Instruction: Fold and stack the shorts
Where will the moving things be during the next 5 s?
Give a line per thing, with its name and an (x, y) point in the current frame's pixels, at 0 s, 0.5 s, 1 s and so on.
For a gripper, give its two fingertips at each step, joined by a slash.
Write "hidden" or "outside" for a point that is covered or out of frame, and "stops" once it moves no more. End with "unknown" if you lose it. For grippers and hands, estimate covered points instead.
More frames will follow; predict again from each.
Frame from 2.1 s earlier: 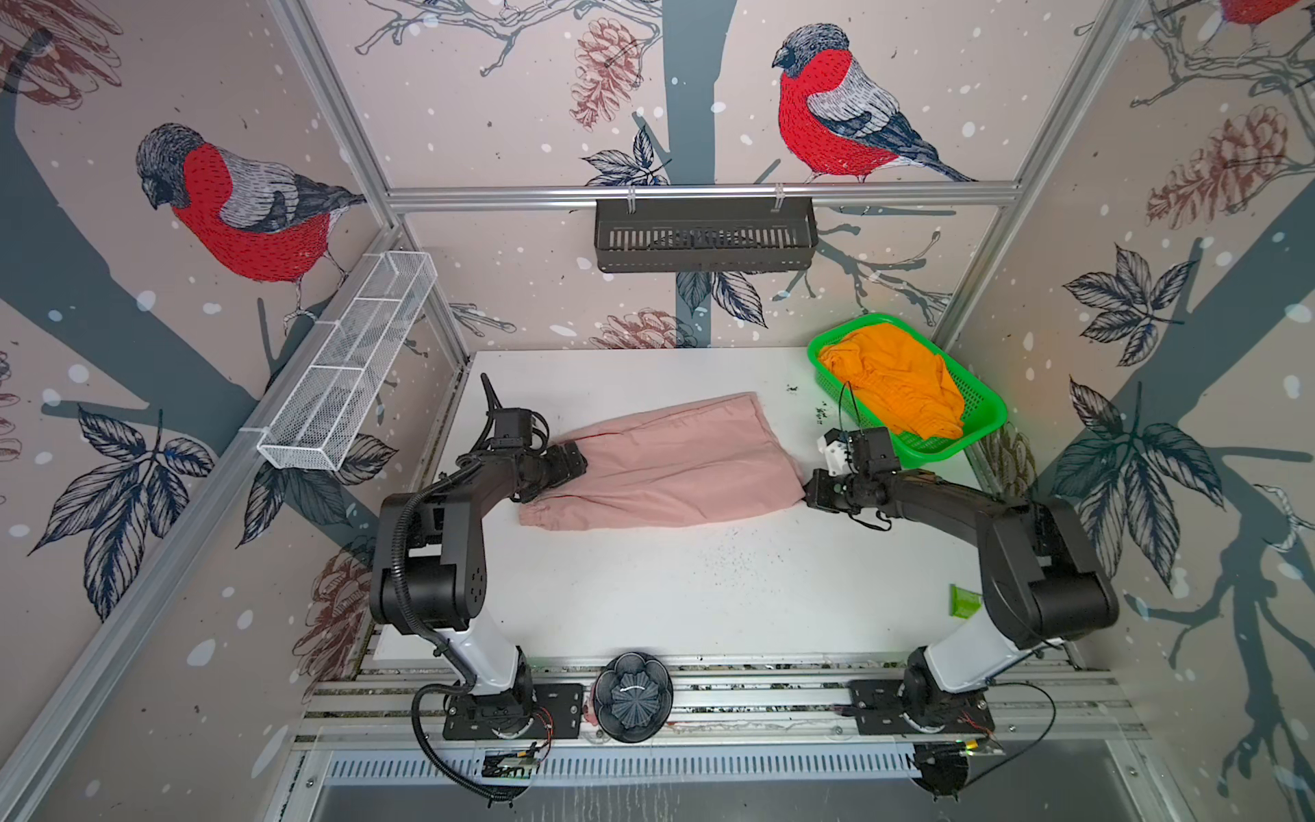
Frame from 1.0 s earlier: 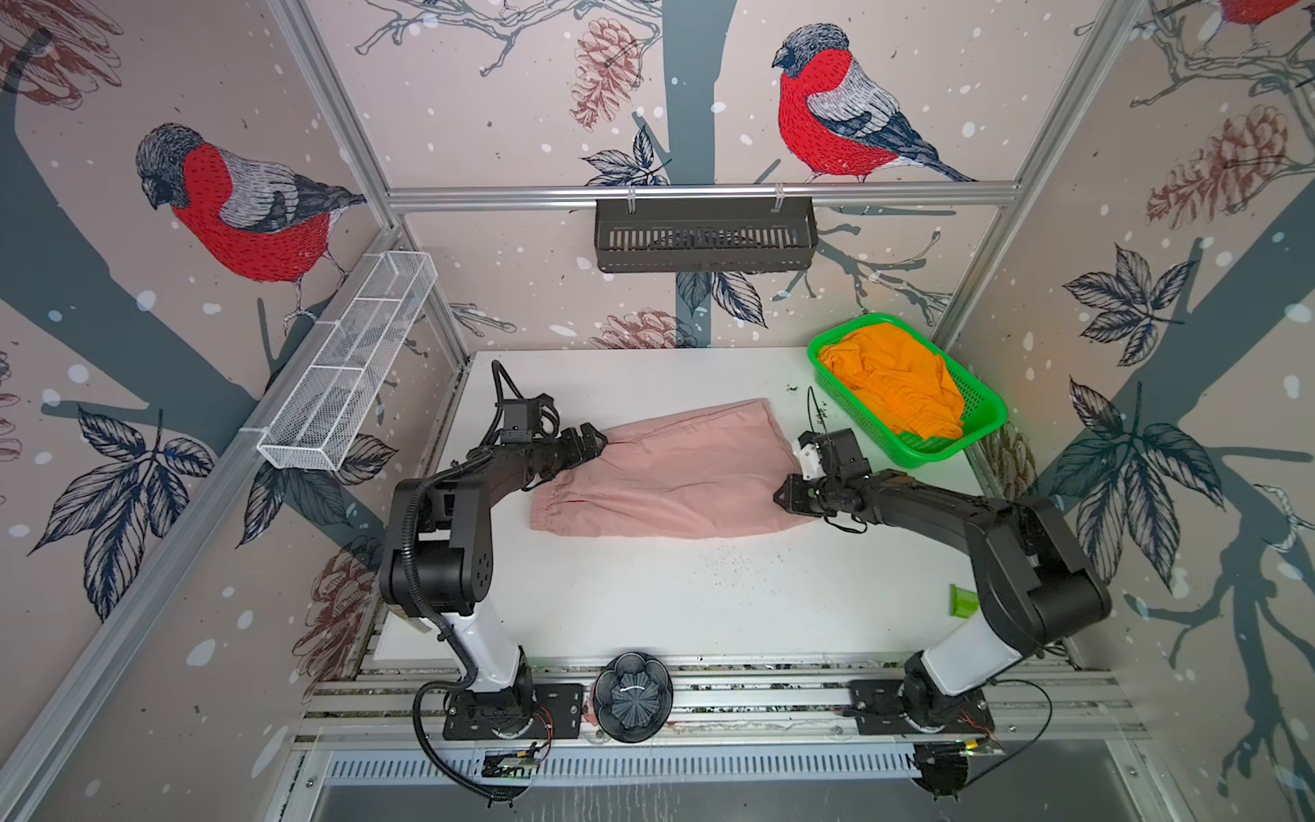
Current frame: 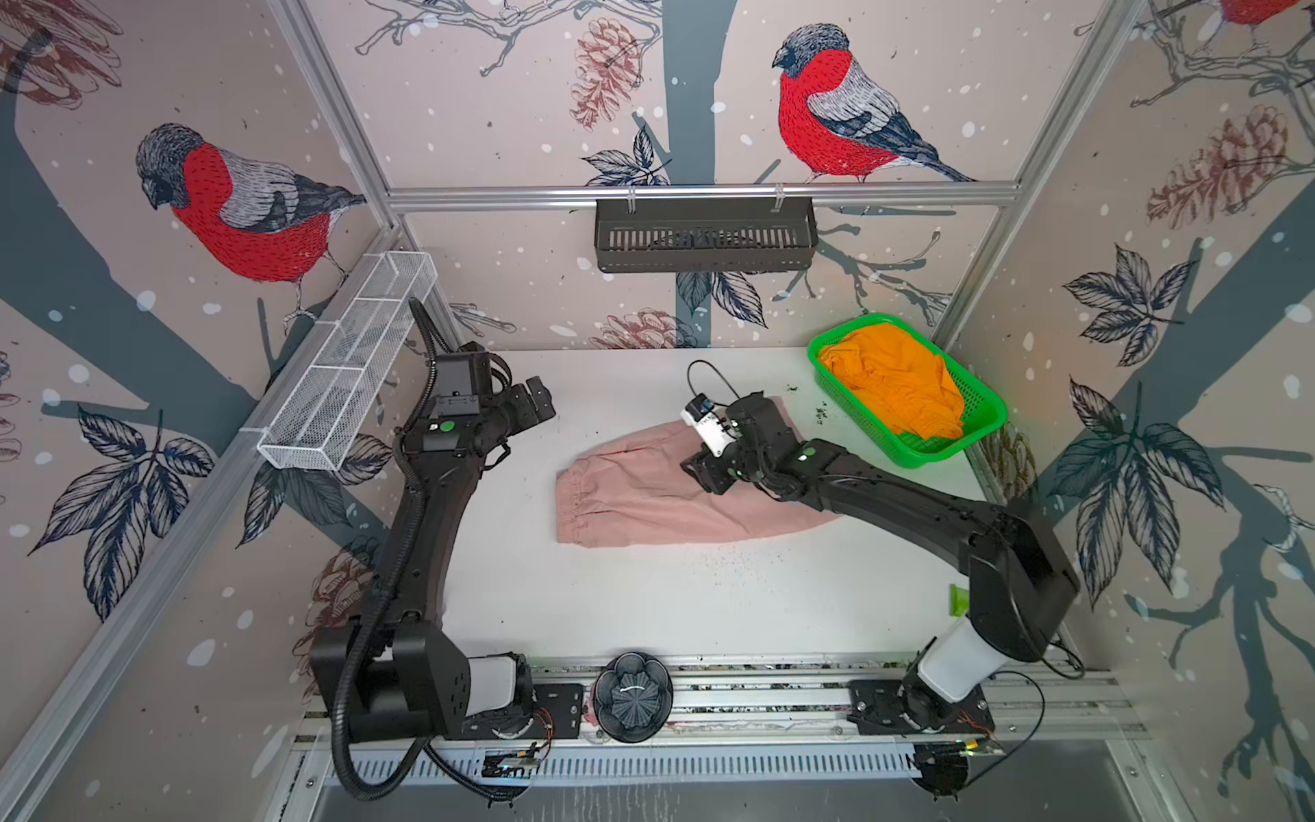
pink shorts: (705, 479) (705, 479) (705, 479) (705, 479) (703, 477) (703, 477) (697, 476) (671, 473) (648, 473) (639, 485) (633, 483)
robot's left gripper: (499, 416)/(547, 394) (478, 431)/(531, 411) (473, 461)/(520, 435) (485, 489)/(529, 461) (529, 523)/(558, 487) (554, 534)/(580, 499) (573, 512)/(574, 511) (558, 475)/(560, 473) (544, 435)/(546, 433) (537, 433)/(540, 432) (529, 427)/(532, 426)
robot's right gripper: (683, 465)/(702, 448) (594, 526)/(609, 489) (580, 555)/(586, 515) (584, 538)/(588, 516) (587, 531)/(589, 527) (584, 530)/(586, 527) (580, 534)/(585, 522) (633, 479)/(647, 458) (634, 511)/(634, 511) (579, 535)/(583, 527) (600, 458)/(601, 457)

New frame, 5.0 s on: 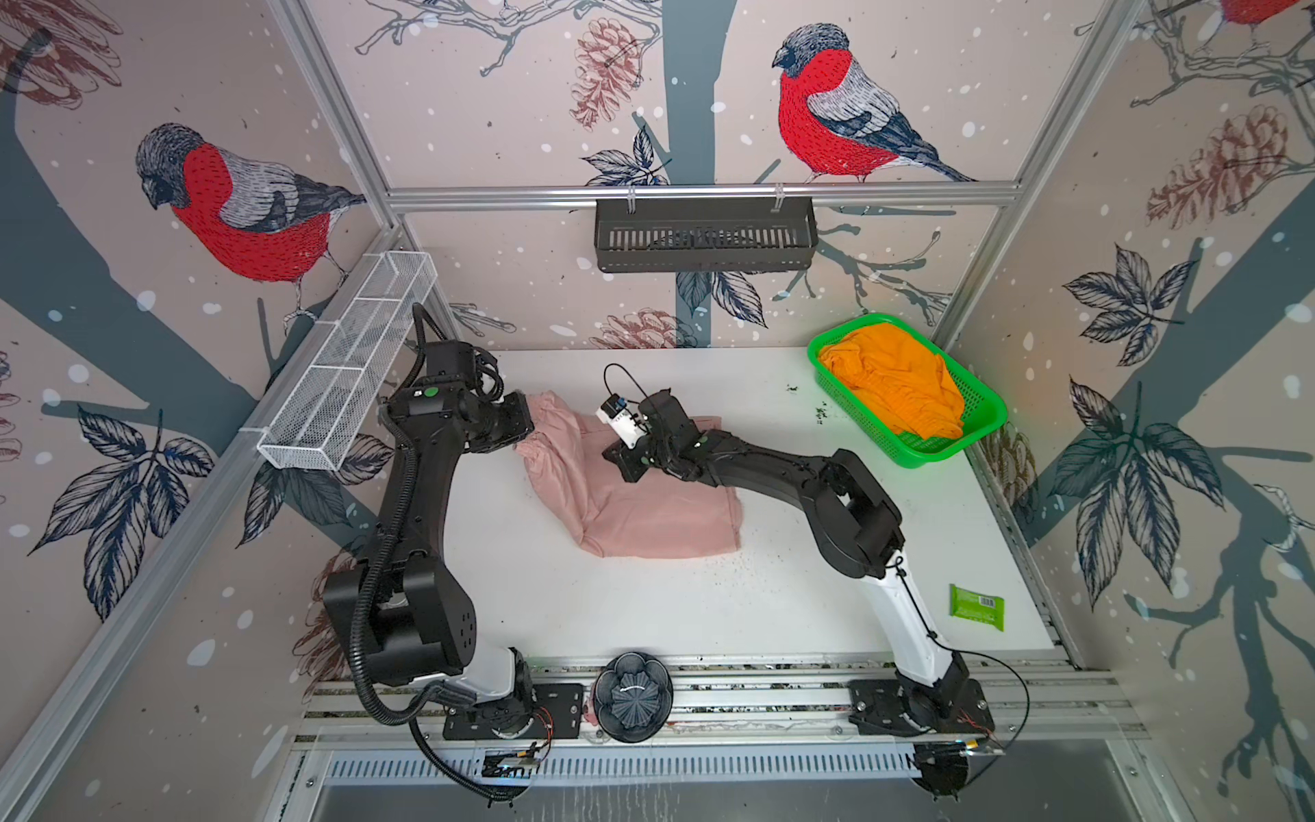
pink shorts: (633, 483) (630, 481) (625, 476) (628, 474) (642, 481) (649, 485) (650, 484) (651, 483) (653, 483) (661, 484) (669, 485)
robot's left gripper: (529, 427)/(532, 426) (529, 422)/(532, 421) (525, 417)/(528, 416) (550, 407)/(554, 406) (610, 423)/(613, 422) (658, 450)/(661, 450) (660, 456)/(704, 458) (585, 443)/(626, 434) (603, 501)/(623, 494) (624, 521)/(634, 519) (624, 497)/(651, 491)
robot's right gripper: (600, 458)/(601, 457) (579, 443)/(582, 441) (602, 469)/(606, 463) (688, 520)/(692, 515) (700, 541)/(705, 536) (693, 539)/(699, 534) (696, 541)/(707, 532) (685, 489)/(701, 480) (689, 496)/(710, 494) (692, 488)/(693, 488) (706, 505)/(717, 507)

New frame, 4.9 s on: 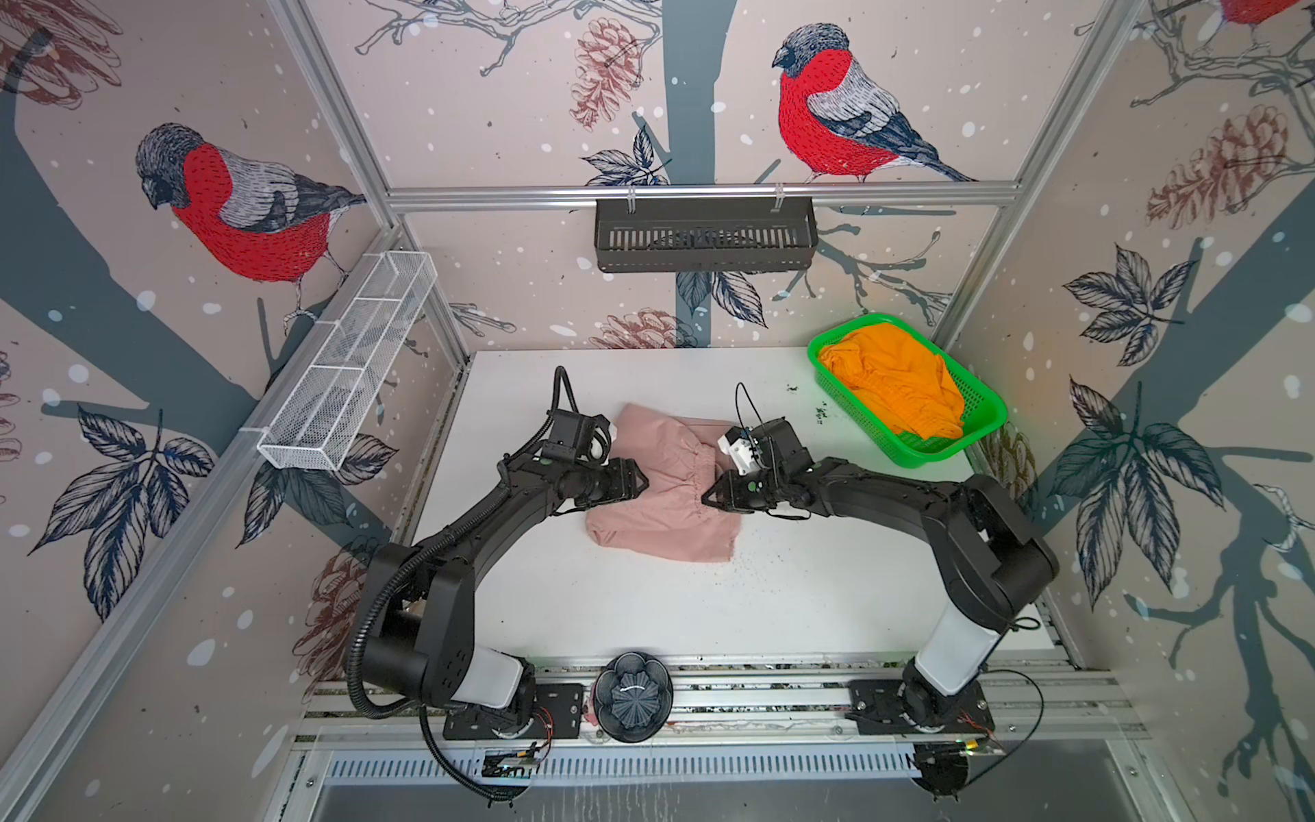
robot's left gripper: (620, 490)/(648, 484) (633, 511)/(652, 508) (632, 533)/(648, 530) (626, 482)/(653, 480) (580, 492)/(614, 485) (574, 503)/(612, 492) (586, 527)/(624, 513) (603, 516)/(638, 501) (613, 438)/(649, 428) (572, 458)/(612, 444) (595, 439)/(639, 432)
robot's right gripper: (702, 499)/(709, 500) (702, 468)/(719, 465) (698, 479)/(709, 476) (683, 465)/(701, 451) (649, 514)/(661, 494) (623, 479)/(637, 459) (673, 447)/(689, 433) (717, 482)/(734, 473) (720, 496)/(748, 477) (662, 542)/(681, 514) (663, 488)/(689, 463)

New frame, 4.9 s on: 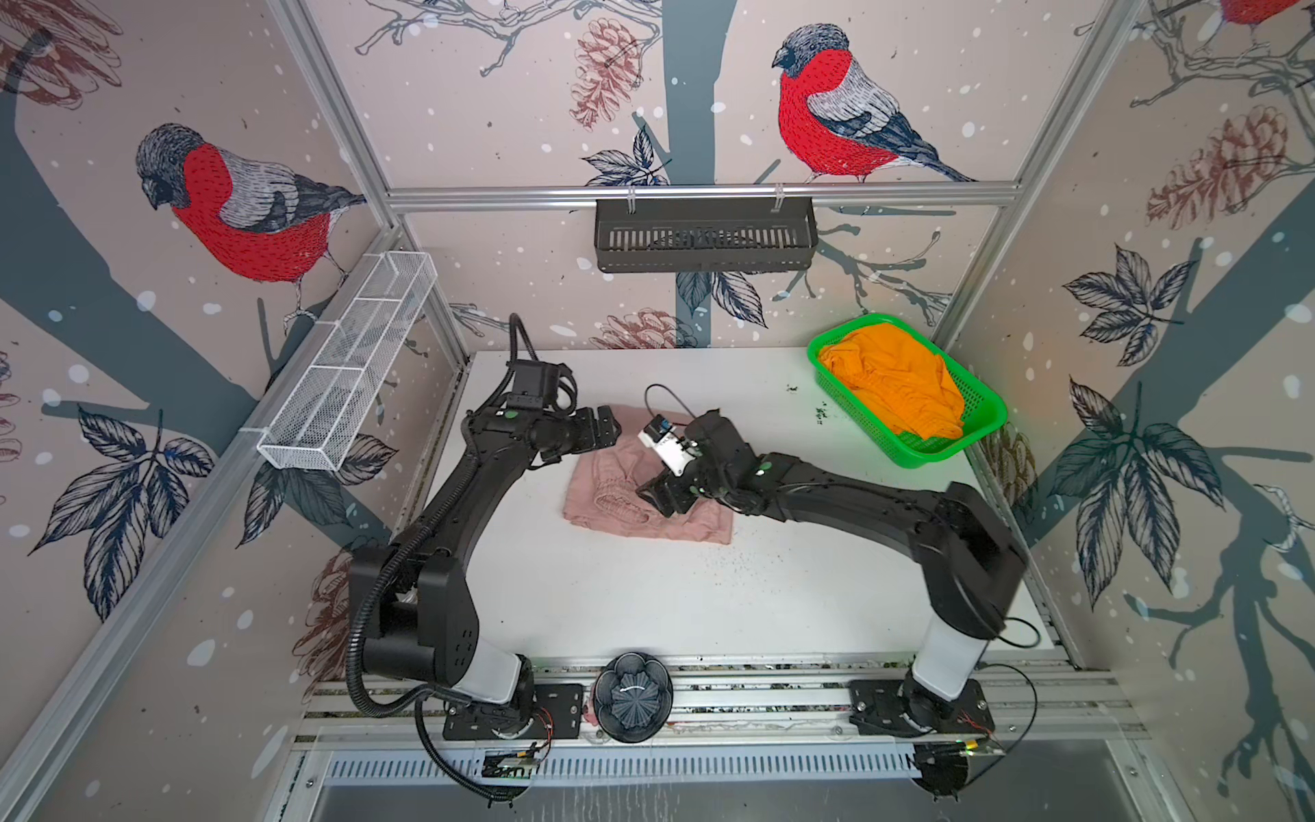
pink shorts: (653, 479) (657, 479) (657, 456) (588, 409) (557, 404) (531, 401) stops
robot's left gripper: (577, 441)/(620, 430) (642, 479)/(688, 476) (629, 479)/(673, 476) (566, 432)/(607, 424) (527, 420)/(568, 414) (511, 419)/(553, 413) (488, 409)/(534, 399) (541, 422)/(591, 414) (546, 455)/(597, 454) (552, 459)/(600, 456) (539, 459)/(585, 451)
robot's right gripper: (638, 493)/(662, 466) (771, 497)/(806, 484) (791, 496)/(827, 490) (781, 478)/(814, 474) (778, 452)/(810, 450) (774, 442)/(806, 438) (784, 432)/(818, 425) (770, 438)/(801, 430) (828, 389)/(875, 393) (884, 363)/(926, 376) (876, 400)/(917, 409)

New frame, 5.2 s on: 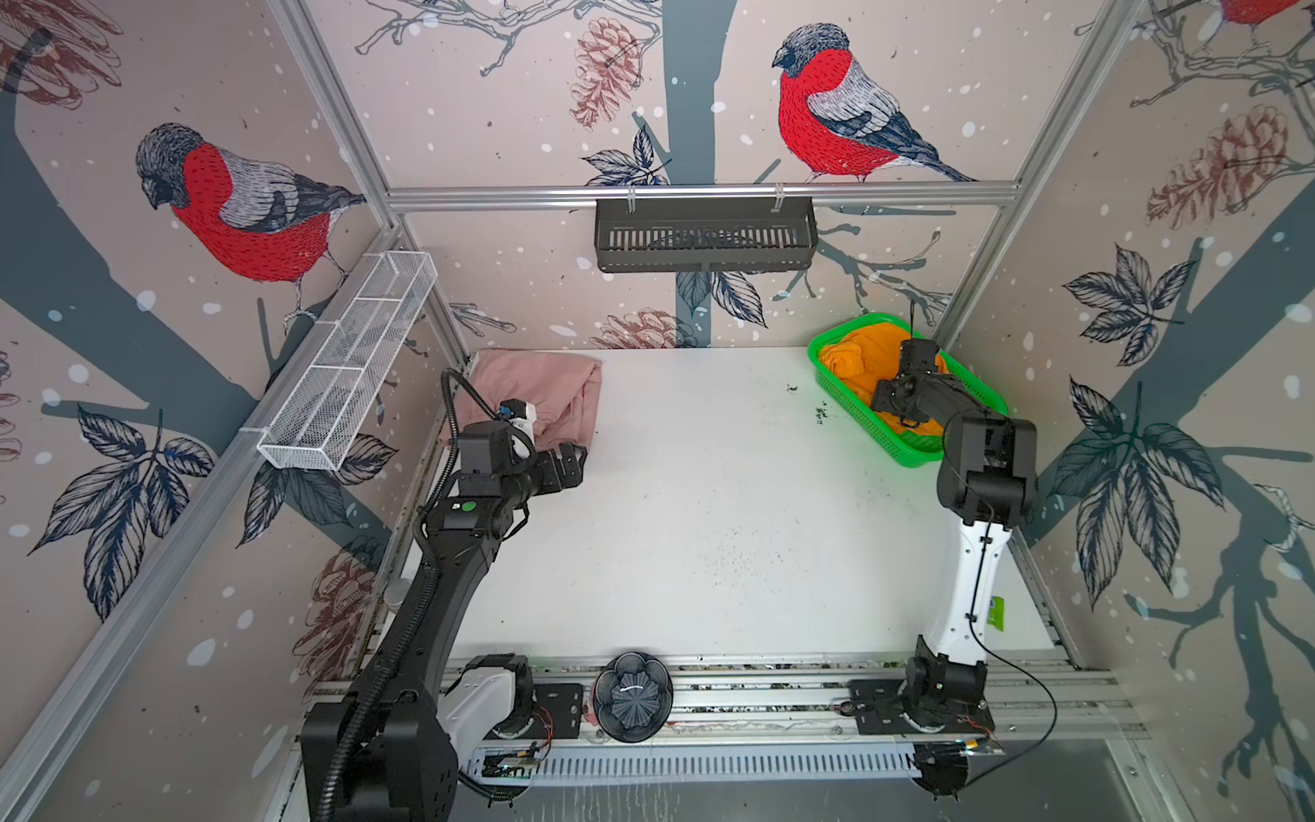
orange shorts: (890, 378) (873, 362) (855, 344) (778, 355) (733, 410) (727, 462) (737, 468) (746, 472) (730, 479) (710, 479) (699, 474)
robot's left gripper: (539, 459)/(584, 451) (536, 458)/(582, 450) (533, 458)/(579, 449) (531, 456)/(577, 448) (544, 460)/(589, 454) (638, 482)/(679, 504) (665, 466)/(702, 496) (696, 467)/(698, 469) (682, 414)/(686, 416) (668, 395)/(671, 396) (652, 394)/(656, 395)
robot's right gripper: (881, 402)/(911, 409) (900, 373)/(903, 375) (872, 321)/(875, 322) (792, 288)/(795, 287) (744, 434)/(746, 434) (767, 460)/(769, 461) (766, 468)/(767, 469) (767, 468)/(772, 469) (783, 446)/(809, 441) (728, 494)/(757, 474) (688, 534)/(716, 502)

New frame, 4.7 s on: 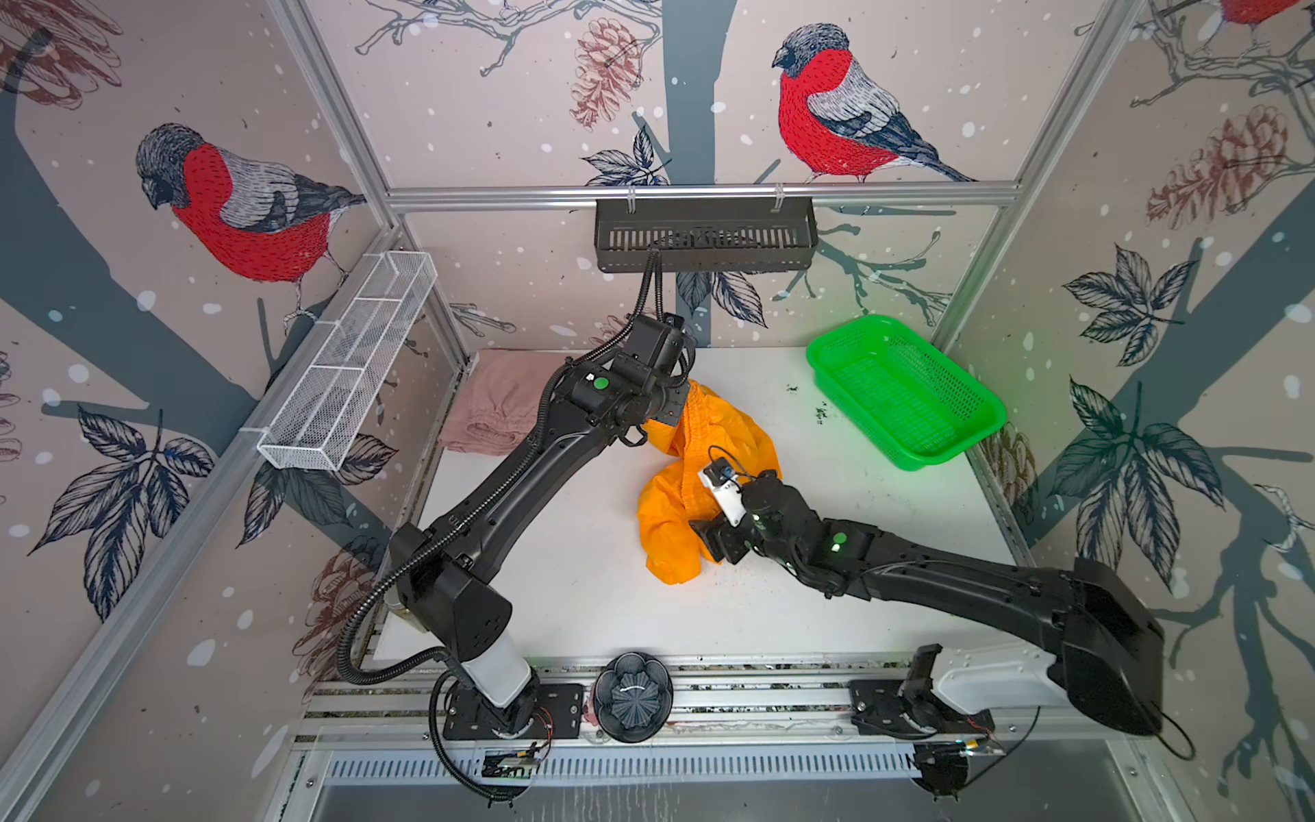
orange shorts: (703, 475) (697, 473) (690, 470) (704, 441) (699, 398) (701, 425) (698, 476) stops
robot's left gripper: (661, 389)/(665, 390) (646, 398)/(649, 399) (636, 401)/(639, 402) (610, 371)/(613, 372) (578, 325)/(583, 327) (555, 333)/(560, 335) (602, 343)/(605, 344) (613, 351)/(620, 353) (592, 359)/(638, 364) (570, 490)/(619, 482) (571, 523)/(618, 512)
robot's right gripper: (692, 522)/(722, 494) (683, 540)/(708, 507) (706, 497)/(707, 496) (787, 385)/(788, 384) (828, 287)/(830, 286) (864, 305)/(865, 304) (791, 344)/(792, 343) (756, 354)/(757, 353) (750, 352)/(776, 347) (842, 413)/(882, 413) (853, 419)/(886, 421)

